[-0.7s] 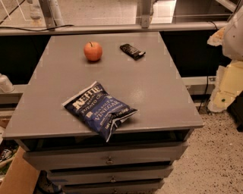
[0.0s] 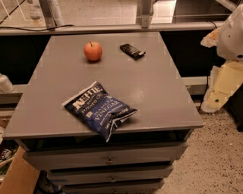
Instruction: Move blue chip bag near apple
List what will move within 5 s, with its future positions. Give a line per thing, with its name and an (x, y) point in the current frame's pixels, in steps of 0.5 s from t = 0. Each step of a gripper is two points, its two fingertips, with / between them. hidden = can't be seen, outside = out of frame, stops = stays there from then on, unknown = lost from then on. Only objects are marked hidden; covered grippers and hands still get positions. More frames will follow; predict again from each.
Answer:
blue chip bag: (99, 110) (99, 110) (99, 110) (99, 110) (99, 110) (99, 110) (98, 106) (97, 102) (107, 95) (115, 90) (120, 87)
robot gripper: (206, 110)/(202, 43) (184, 114)/(182, 48) (161, 119)/(161, 52) (140, 125)/(141, 60) (118, 136)/(121, 73) (102, 142)/(105, 87) (97, 136)/(101, 95) (97, 124)/(101, 100) (110, 109)/(113, 91) (119, 100)/(123, 83) (123, 97)/(126, 81)

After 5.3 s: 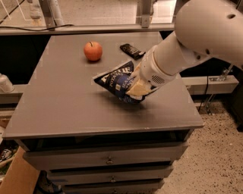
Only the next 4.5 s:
blue chip bag: (125, 83) (132, 71) (134, 61) (127, 57) (123, 55) (120, 55) (117, 55) (114, 60) (113, 62) (113, 62)
robot gripper: (127, 93)/(130, 77) (134, 79)/(137, 65) (136, 67)/(138, 54) (129, 62)/(131, 49) (124, 60)/(127, 48) (121, 61)/(124, 49) (118, 62)/(121, 49) (118, 71)/(121, 44) (121, 74)/(127, 38) (124, 70)/(130, 36)

